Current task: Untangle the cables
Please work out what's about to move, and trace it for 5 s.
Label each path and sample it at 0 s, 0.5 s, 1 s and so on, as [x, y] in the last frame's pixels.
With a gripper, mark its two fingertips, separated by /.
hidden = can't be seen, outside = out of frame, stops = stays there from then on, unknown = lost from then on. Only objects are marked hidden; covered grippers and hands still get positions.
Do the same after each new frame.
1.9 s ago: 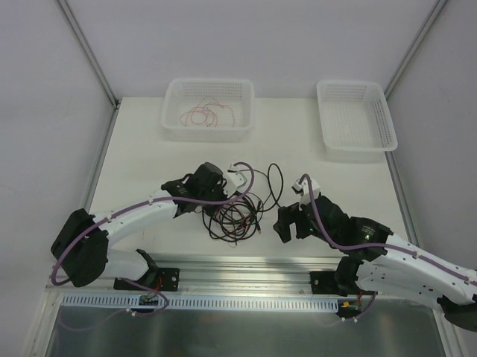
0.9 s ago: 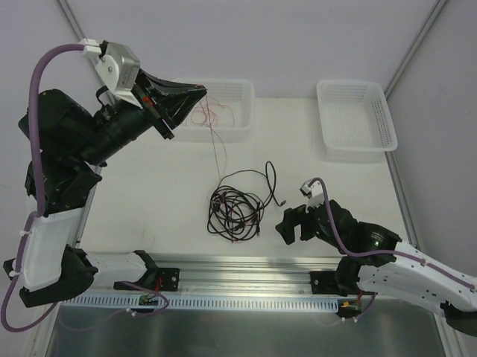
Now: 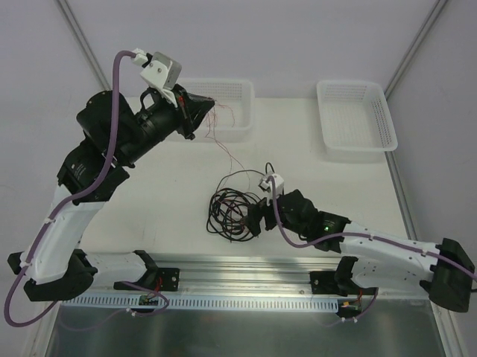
thin red wire: [227, 160] [207, 164] [199, 164] [214, 142] [233, 141] [231, 179] [233, 193] [233, 193] [233, 193] [233, 191] [237, 184]
robot's left gripper: [213, 99]/[214, 99] [186, 107]/[186, 107] [175, 112]/[176, 112] [187, 128]/[189, 130] [211, 136]/[213, 139] [224, 168]/[236, 187] [213, 206]/[229, 218] [220, 210]/[235, 219] [223, 211]/[240, 219] [231, 203]/[243, 208] [235, 197]/[236, 197]
robot's right gripper: [241, 219]/[260, 204] [219, 199]/[236, 189] [219, 186]/[219, 186] [230, 117]/[230, 117] [227, 102]/[227, 102] [218, 158]/[218, 158] [221, 177]/[221, 177] [221, 177]/[221, 177] [221, 176]/[221, 176] [218, 175]/[218, 175] [234, 177]/[238, 175]

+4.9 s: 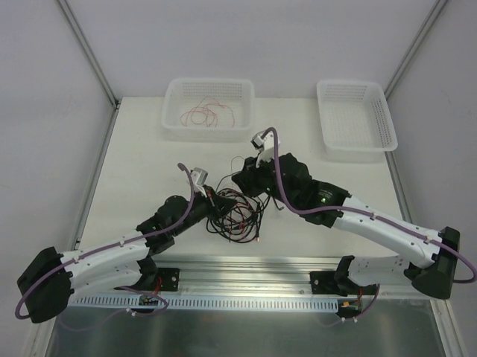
thin red wire: [236, 186] [239, 162] [234, 120] [215, 68] [209, 80] [207, 110] stops
robot's left gripper: [236, 199]/[236, 199] [228, 167]/[229, 168] [217, 99]/[218, 99] outside [192, 18]/[192, 18] [190, 90]/[203, 92] [176, 98]/[201, 98] [196, 197]/[217, 196] [201, 209]/[216, 205] [209, 212]/[217, 210] [207, 206]/[207, 206]
robot's right gripper: [232, 177]/[236, 175] [252, 197]/[273, 179] [289, 222]/[306, 199] [289, 226]/[308, 206] [286, 226]/[306, 208] [279, 227]/[300, 210] [270, 226]/[292, 212] [257, 218]/[277, 212] [226, 213]/[239, 211] [224, 216]/[228, 216] [250, 203]/[250, 203]

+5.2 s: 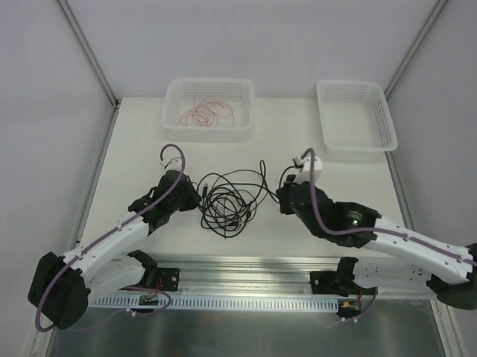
tangled black cable bundle: [227, 203] [211, 188] [215, 197] [220, 206] [218, 211] [217, 212] [222, 215] [235, 222] stops
short flat black cable: [227, 202] [216, 183] [220, 189] [223, 196] [217, 203] [215, 205] [219, 206] [230, 209] [234, 209] [230, 207] [230, 207]
thick black USB cable: [259, 190] [290, 181] [278, 190] [265, 199] [255, 208] [253, 210] [255, 211] [258, 213] stops
robot's left gripper: [199, 197]/[200, 197] [180, 168]/[180, 168] [180, 168]/[181, 168] [215, 193]/[228, 193] [191, 194]/[212, 192] [187, 211]/[205, 208] [204, 221]/[205, 220] [243, 242]/[247, 243] [231, 225]/[252, 227] [202, 213]/[220, 207] [205, 217]/[221, 210]
robot's right gripper: [280, 190]/[280, 190] [337, 186]/[337, 186] [321, 212]/[325, 212] [276, 213]/[294, 206] [235, 226]/[249, 212] [217, 215]/[228, 206] [221, 207]/[233, 199] [236, 205]/[249, 197] [262, 201]/[278, 193] [256, 212]/[271, 204] [240, 222]/[254, 213]

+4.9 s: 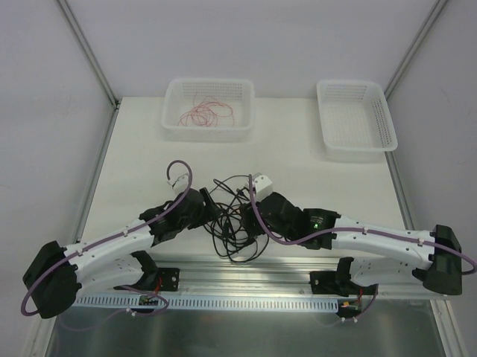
short flat black cable: [230, 207] [230, 207] [230, 207] [230, 207] [230, 208] [226, 208] [206, 178] [169, 141] [213, 170] [225, 177] [231, 178]
robot's left gripper: [205, 216]/[220, 210] [208, 215]/[221, 208] [206, 214]/[220, 203] [208, 215]/[222, 203] [217, 211]/[220, 208] [215, 202]/[216, 202] [193, 140]/[194, 139] [153, 72]/[154, 72] [217, 130]/[218, 130] [234, 144]/[235, 145] [242, 148]/[242, 148]
robot's right gripper: [241, 221]/[255, 212] [237, 227]/[250, 218] [235, 228]/[248, 218] [234, 228]/[247, 219] [232, 232]/[244, 223] [235, 230]/[242, 226] [248, 225]/[253, 224] [250, 223]/[256, 221] [248, 215]/[266, 203] [235, 209]/[255, 188] [218, 195]/[233, 177]

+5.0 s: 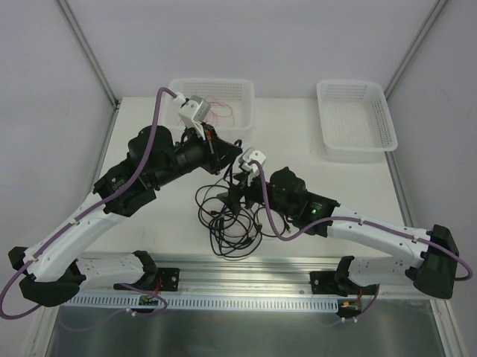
short flat black cable: [231, 178] [237, 177] [291, 175] [340, 139] [357, 114] [349, 127] [353, 123] stops
robot's left gripper: [242, 148]/[242, 148] [237, 147]/[238, 147] [201, 150]/[228, 157] [188, 178]/[215, 187] [190, 186]/[216, 195] [191, 188]/[217, 196] [183, 185]/[208, 185] [181, 199]/[204, 199] [175, 199]/[199, 197] [177, 197]/[200, 197] [203, 210]/[220, 214]
robot's right gripper: [218, 195]/[233, 177] [229, 183]/[229, 183] [284, 166]/[284, 166] [353, 108]/[353, 108] [368, 82]/[368, 82] [351, 116]/[369, 122] [280, 154]/[302, 155] [231, 217]/[245, 207] [219, 225]/[226, 216] [221, 214]/[221, 214] [227, 201]/[227, 201]

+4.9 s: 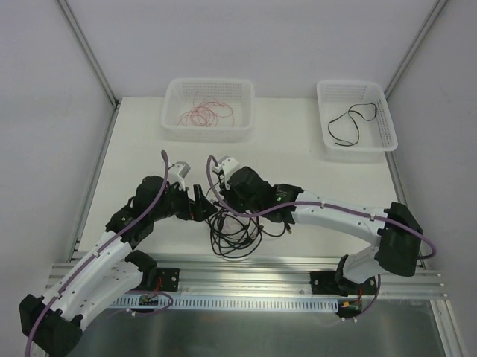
tangled black cable bundle: [234, 222] [237, 222] [222, 201] [212, 192] [211, 191] [203, 194] [205, 196] stops
thick black USB cable: [255, 211] [253, 207] [246, 188] [298, 180] [302, 196] [319, 206] [314, 209] stops
robot's left gripper: [199, 204]/[217, 208] [217, 222]/[223, 222] [194, 199]/[195, 199] [177, 178]/[178, 178] [143, 173]/[144, 173] [154, 182]/[155, 182] [180, 188]/[193, 189] [164, 184]/[190, 184] stops
robot's right gripper: [226, 202]/[226, 202] [232, 199]/[232, 199] [260, 192]/[260, 191] [331, 181]/[331, 180] [333, 196]/[334, 196] [317, 205]/[318, 205] [293, 214]/[307, 214] [302, 200]/[326, 206] [323, 216]/[345, 231] [326, 220]/[340, 230] [333, 222]/[333, 222]

